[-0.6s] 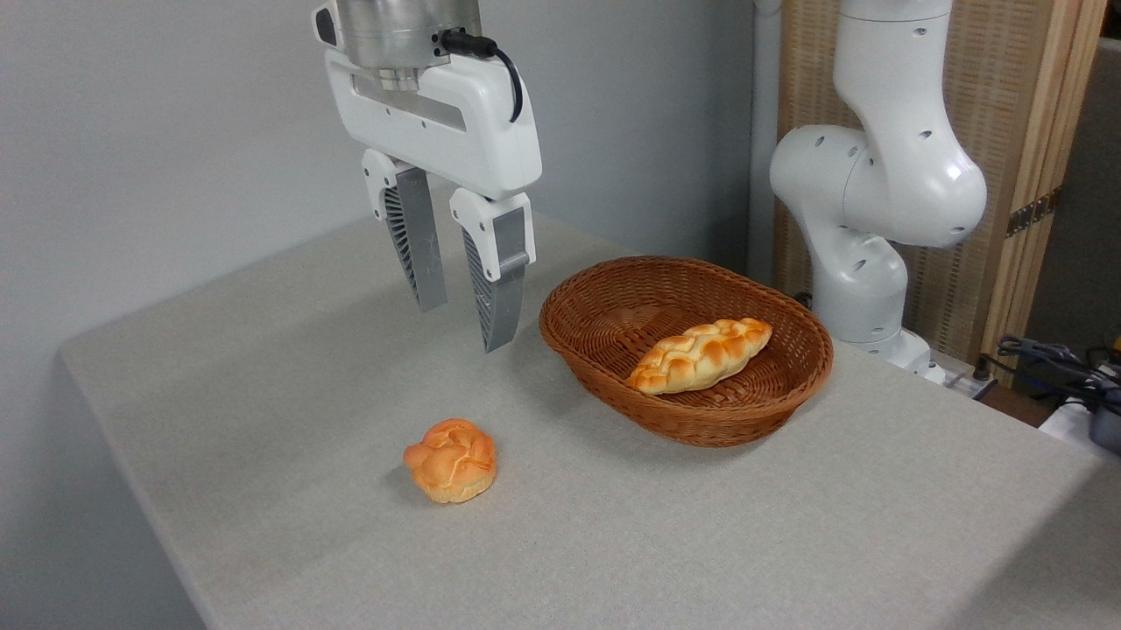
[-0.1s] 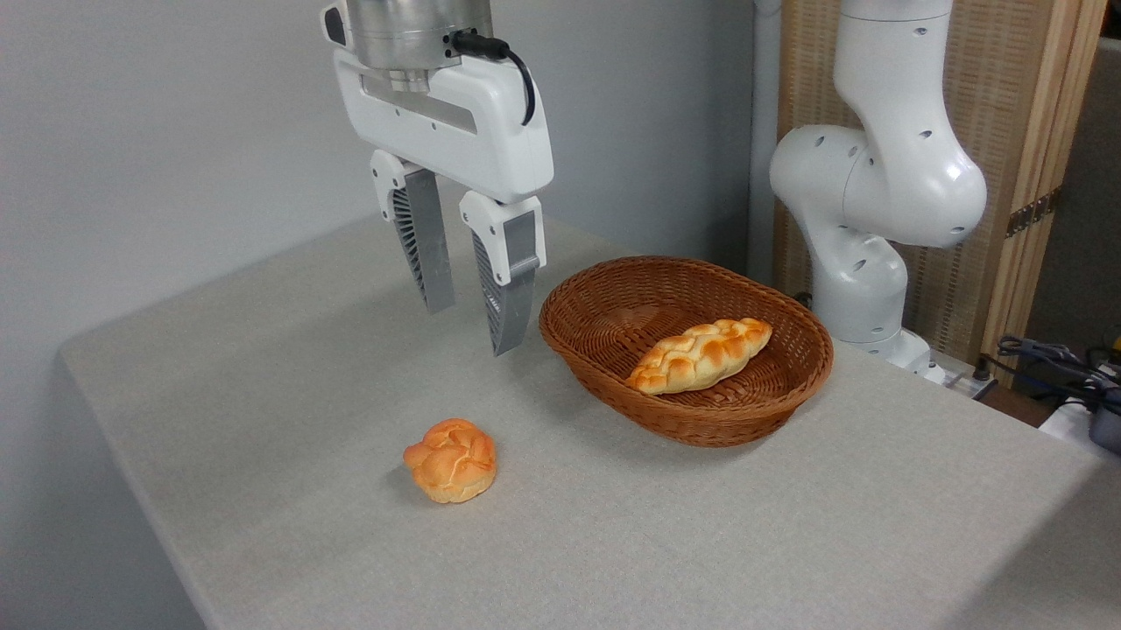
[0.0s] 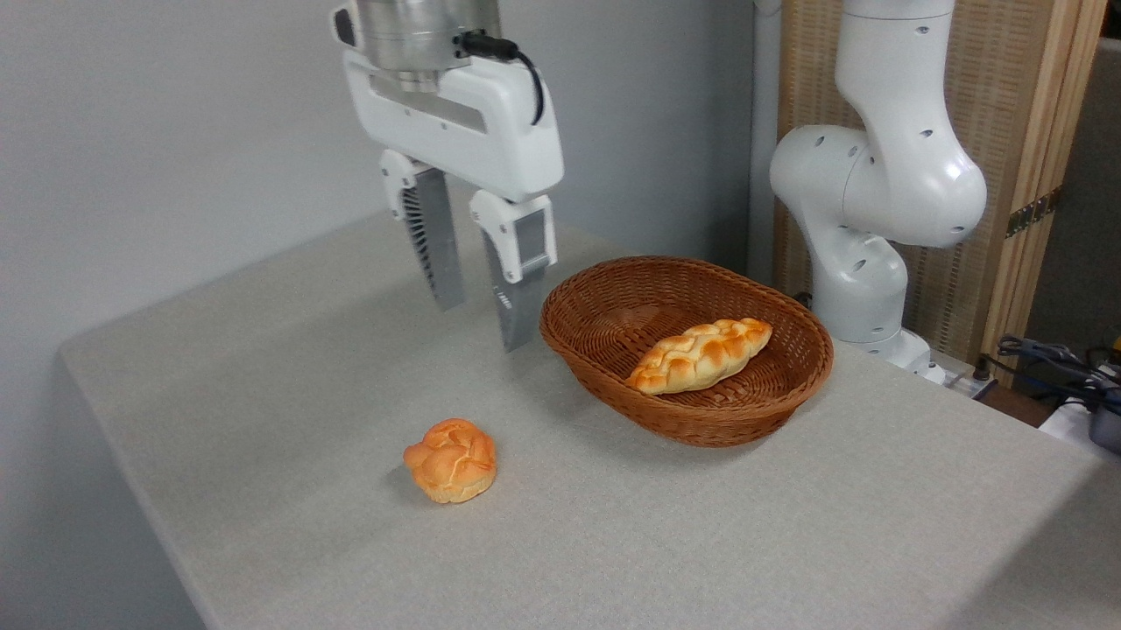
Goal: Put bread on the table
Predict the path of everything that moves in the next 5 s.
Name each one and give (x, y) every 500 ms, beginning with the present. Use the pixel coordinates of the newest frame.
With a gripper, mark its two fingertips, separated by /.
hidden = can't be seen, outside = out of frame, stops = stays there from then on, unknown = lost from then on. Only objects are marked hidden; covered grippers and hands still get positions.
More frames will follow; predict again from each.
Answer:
long braided bread: (701, 355) (701, 355) (701, 355) (701, 355) (701, 355) (701, 357) (688, 329) (653, 317) (582, 427) (558, 475) (529, 546)
robot gripper: (450, 308)/(517, 348) (532, 319)/(591, 358) (614, 330)/(666, 367) (653, 347)/(701, 382) (660, 350)/(701, 382) (667, 355)/(695, 378) (662, 329)/(686, 344) (629, 313)/(658, 330) (555, 420)/(588, 440) (531, 451)/(570, 478) (499, 429)/(555, 478)

